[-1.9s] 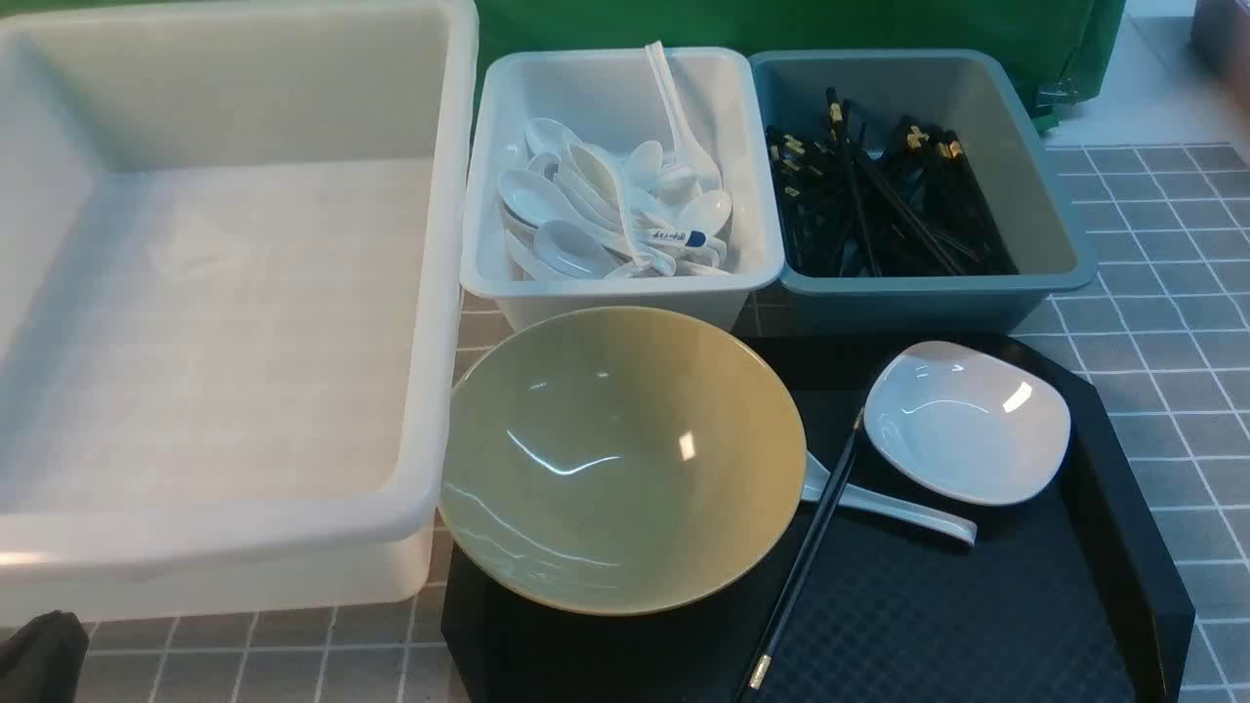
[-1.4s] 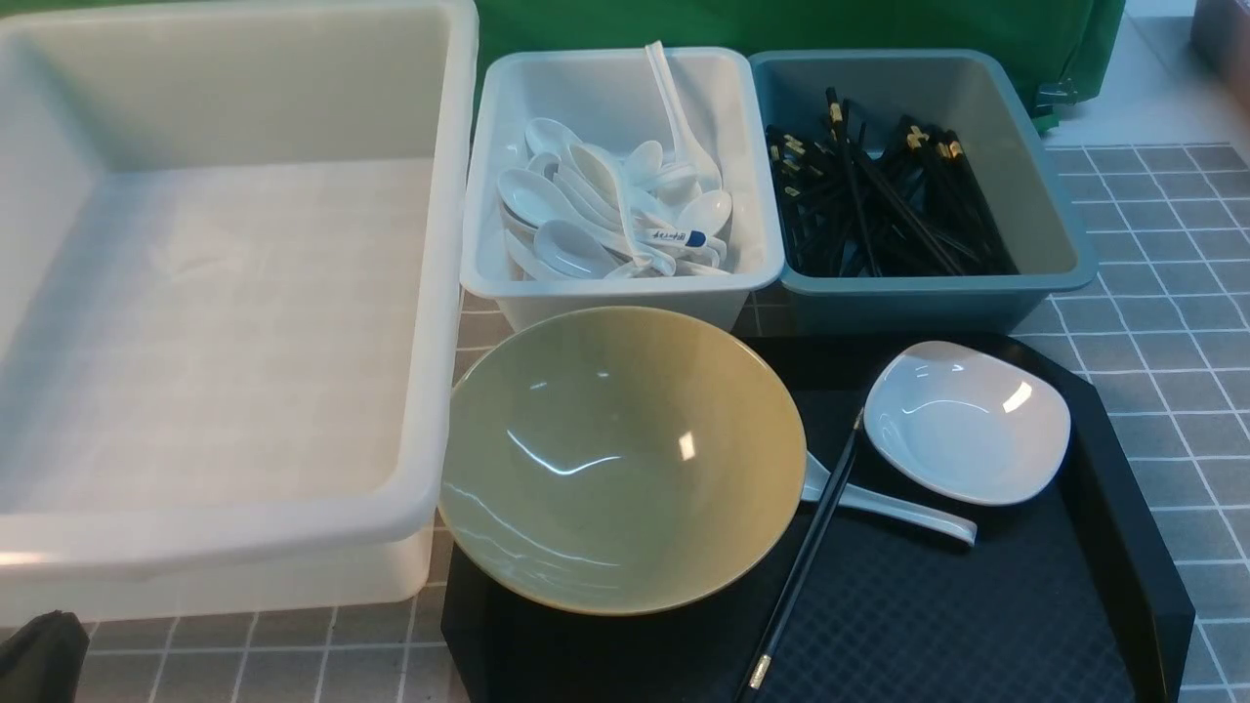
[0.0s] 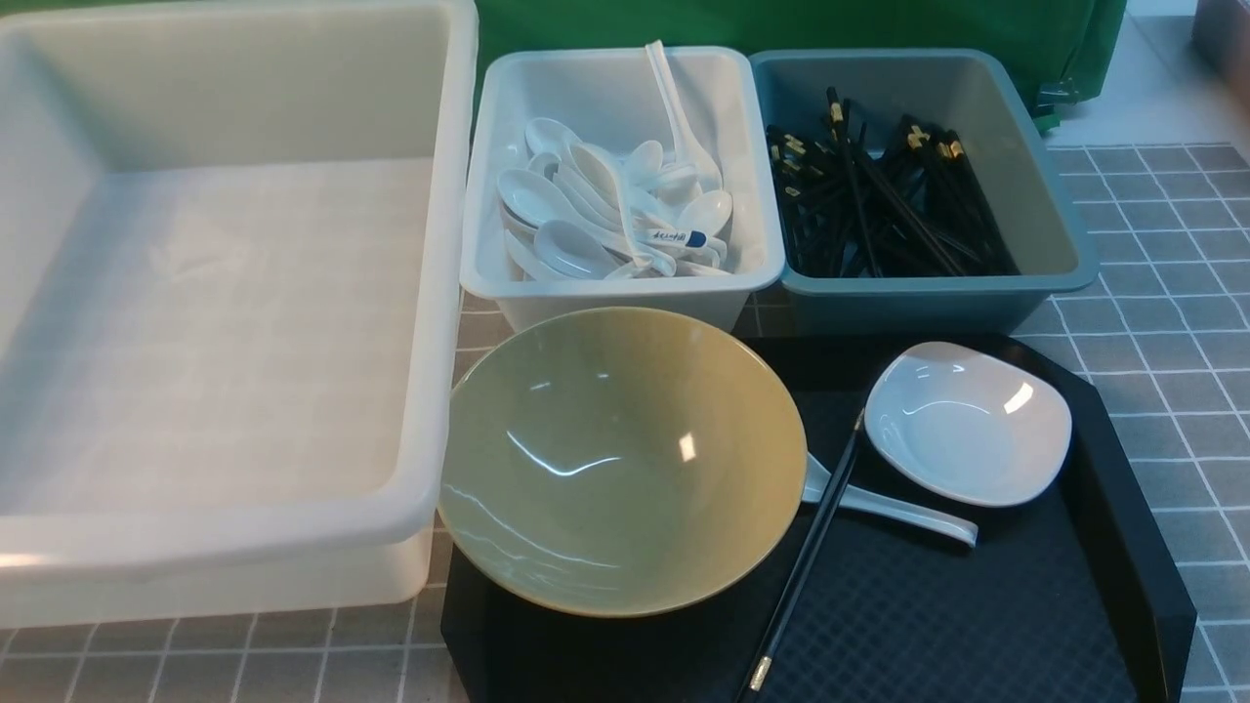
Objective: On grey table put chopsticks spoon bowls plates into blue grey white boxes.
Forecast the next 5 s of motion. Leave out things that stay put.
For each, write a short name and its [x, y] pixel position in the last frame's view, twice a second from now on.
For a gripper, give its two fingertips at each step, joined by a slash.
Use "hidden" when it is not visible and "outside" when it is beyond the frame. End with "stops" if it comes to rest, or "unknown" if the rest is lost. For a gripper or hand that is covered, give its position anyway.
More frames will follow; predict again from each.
large tan bowl: [621, 461] [621, 461] [621, 461] [621, 461] [626, 464] [650, 479] [667, 491] [705, 509] [642, 464] [362, 303] [82, 141]
black chopstick with gold band: [810, 551] [810, 551] [810, 551] [810, 551] [810, 551] [810, 551] [810, 551] [810, 551] hidden hidden [852, 549]
black chopstick with gold band: [803, 555] [803, 555] [803, 555] [803, 555] [803, 555] [803, 555] [803, 555] [803, 555] hidden hidden [846, 555]
robot's left gripper: outside outside [399, 227]/[399, 227] [608, 417]/[608, 418] [750, 537]/[750, 538] [762, 383]/[770, 389] [560, 334]/[619, 374] [617, 418]/[662, 443] [654, 437]/[662, 441] [645, 186]/[647, 186] outside

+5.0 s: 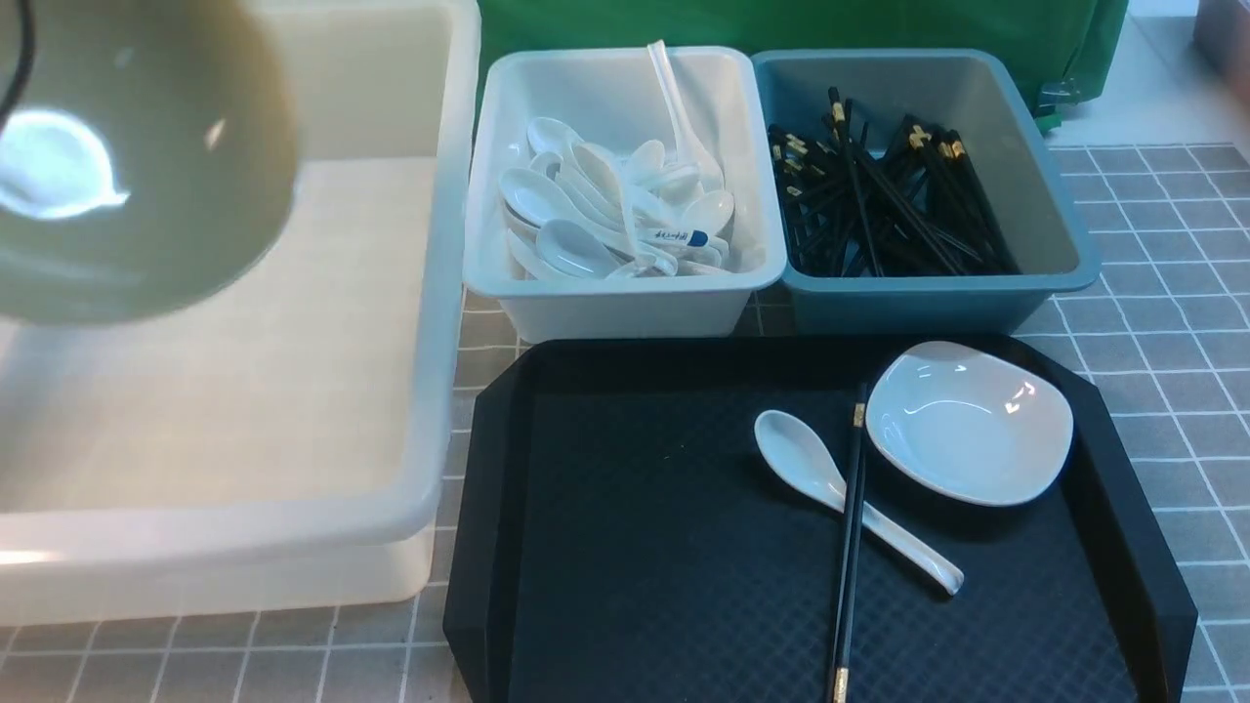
large tan bowl: [82, 141] [104, 259] [100, 343] [74, 363] stops
small white dish: [969, 422] [969, 422] [969, 422] [969, 422] [969, 422] [969, 422] [969, 422] [962, 416] [942, 404] [894, 399] [522, 304]
robot's left gripper: outside [0, 304]/[3, 304] outside [24, 290]/[59, 282] [28, 391]/[28, 391] [102, 44]/[102, 44] [52, 516]/[52, 516] [93, 585]/[94, 585] [99, 567]/[100, 567] outside outside
robot's right gripper: outside outside outside outside outside [1227, 573]/outside [1033, 458]/[1104, 461] [985, 468]/[1048, 484] [995, 424]/[1014, 429] [1065, 343]/[1077, 344] [712, 156]/[723, 152]

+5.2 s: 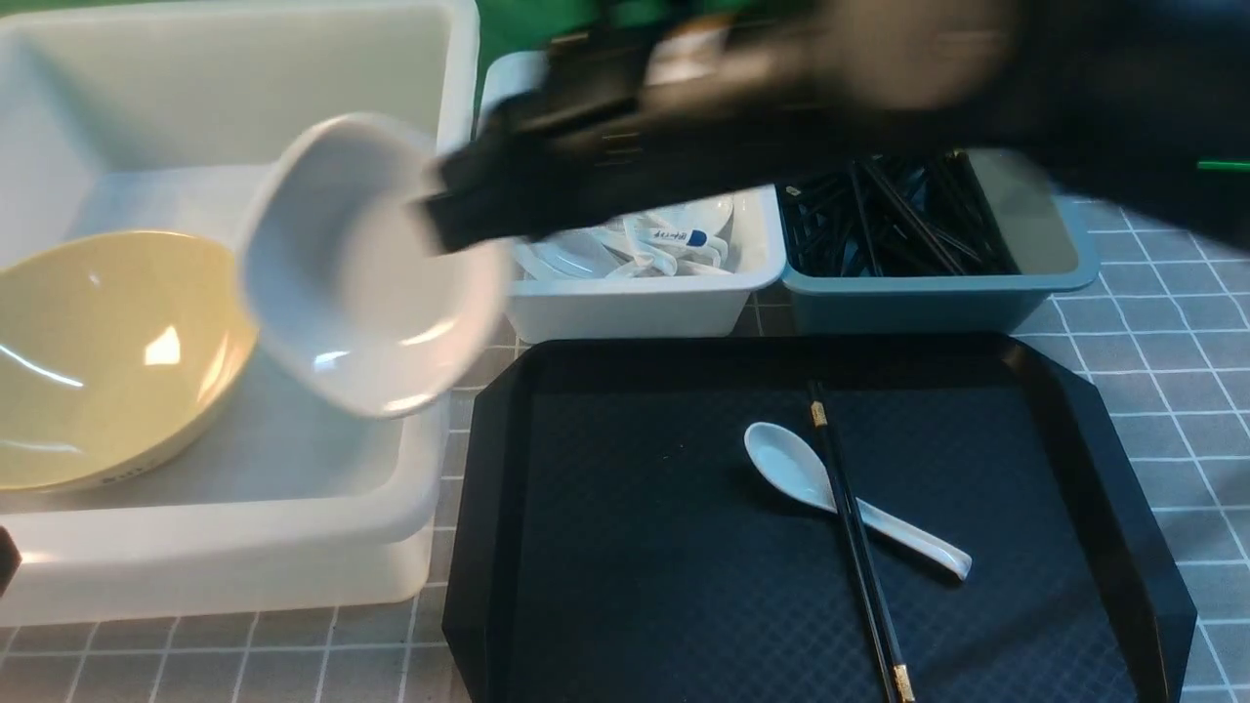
small white dish: [373, 266] [324, 394] [307, 418] [303, 434] stops
white soup spoon: [846, 498] [846, 498] [846, 498] [846, 498] [846, 498] [828, 494] [770, 480] [773, 472] [753, 460] stops
black chopstick with gold band: [859, 545] [859, 545] [859, 545] [859, 545] [858, 545] [842, 543] [822, 453] [873, 206] [913, 128] [864, 192] [861, 187]
black chopstick with gold band: [855, 553] [855, 553] [855, 553] [855, 553] [854, 553] [840, 553] [847, 540] [963, 502] [986, 494] [983, 496] [974, 481]
robot's right gripper: [449, 192]/[460, 187] [357, 324]/[366, 318] [323, 340]/[365, 307] [649, 30]/outside [879, 578]/[940, 548] [819, 614]/[871, 594] [830, 593]/[848, 585] [866, 279]/[879, 274] [904, 117]/[920, 113] [928, 365]/[973, 342] [937, 464]/[945, 459]

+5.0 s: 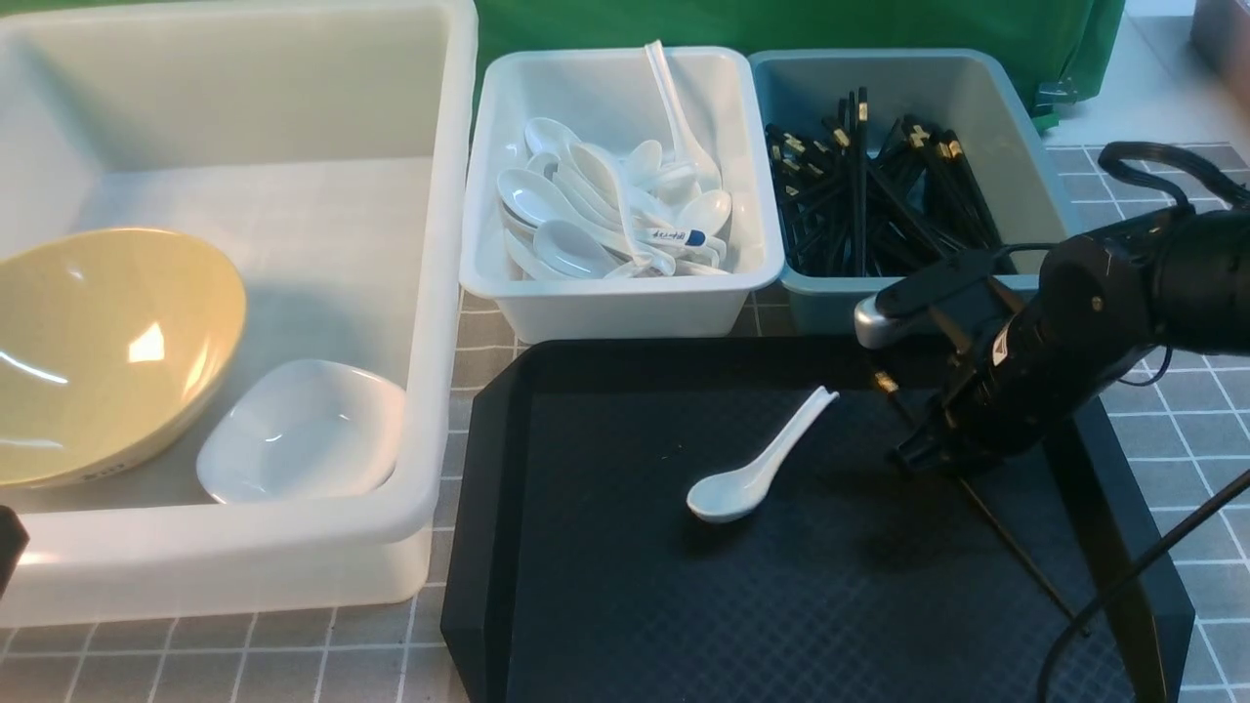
white soup spoon: [756, 463] [757, 463] [753, 461] [756, 463] [755, 463] [751, 461] [749, 415] [683, 126] [622, 188] [594, 225] [592, 228]
black chopstick with gold band: [978, 500] [905, 219] [870, 130] [865, 189] stops
robot's left gripper: outside outside [7, 516]/[8, 516] [407, 487]/[408, 487] [702, 459]/[706, 464] [721, 453]/[746, 520] [754, 483]/[761, 496] [679, 81]/[690, 92] [535, 151]/[563, 173] [293, 188]/[294, 188] [275, 587]/[276, 588]
robot's right gripper: [937, 464]/[947, 459] [885, 185]/[894, 180] [866, 103]/[913, 93] [1103, 150]/[1139, 135] [1217, 601]/[1222, 598] [1191, 599]/[1197, 596] [1184, 596]/[1190, 594] [1175, 574]/[1181, 572] outside outside outside

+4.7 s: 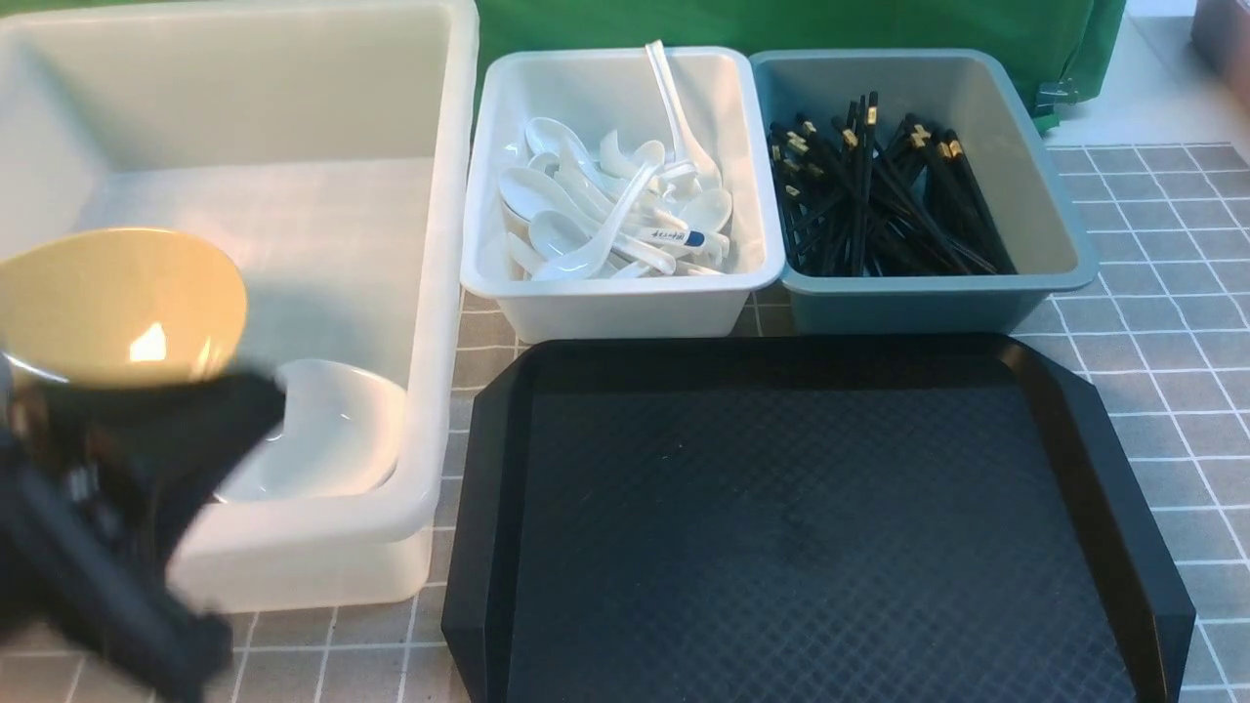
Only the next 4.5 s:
robot's left gripper: [267, 405]/[268, 405] [254, 639]/[254, 639] [87, 620]/[87, 620] [124, 637]/[125, 637] stops

